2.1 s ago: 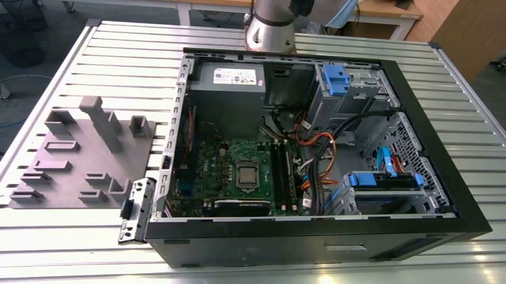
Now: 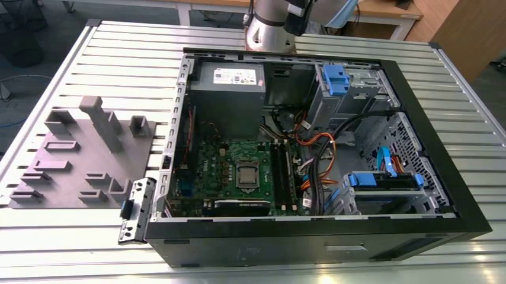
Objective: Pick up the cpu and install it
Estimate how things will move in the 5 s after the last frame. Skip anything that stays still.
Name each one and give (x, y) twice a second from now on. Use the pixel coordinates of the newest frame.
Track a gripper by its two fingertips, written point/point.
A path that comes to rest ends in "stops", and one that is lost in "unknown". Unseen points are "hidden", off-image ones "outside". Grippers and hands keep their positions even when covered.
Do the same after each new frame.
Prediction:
gripper: (294, 34)/(294, 34) (294, 33)/(294, 33) (294, 33)/(294, 34) (294, 34)/(294, 34) (294, 35)/(293, 35) (293, 36)/(293, 36) (293, 38)/(293, 39) (292, 42)/(292, 42) (292, 44)/(292, 44) (291, 49)/(291, 50) (290, 55)/(289, 56)

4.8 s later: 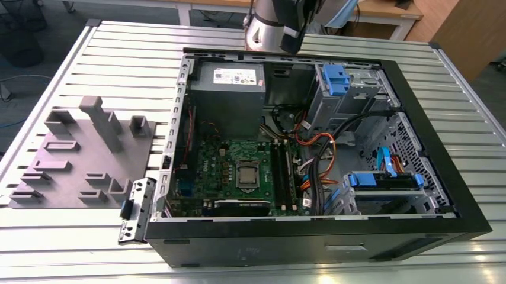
gripper: (290, 53)/(290, 53) (289, 59)/(289, 59) (288, 65)/(287, 65) (287, 70)/(286, 70) (286, 76)/(285, 76) (284, 82)/(284, 83) (283, 87)/(283, 87) (282, 92)/(282, 92) (281, 97)/(281, 97) (281, 102)/(280, 102) (280, 108)/(280, 108)

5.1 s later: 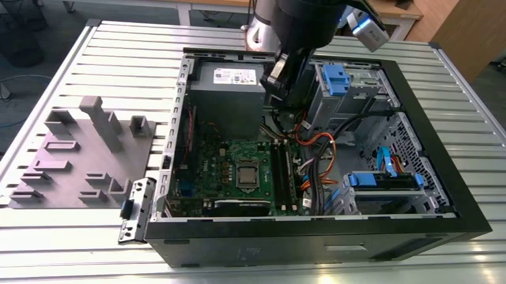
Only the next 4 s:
gripper: (280, 109)/(280, 109) (278, 122)/(278, 122) (277, 127)/(277, 127) (277, 131)/(277, 132) (276, 136)/(276, 136) (276, 140)/(275, 140) (275, 142)/(275, 142) stops

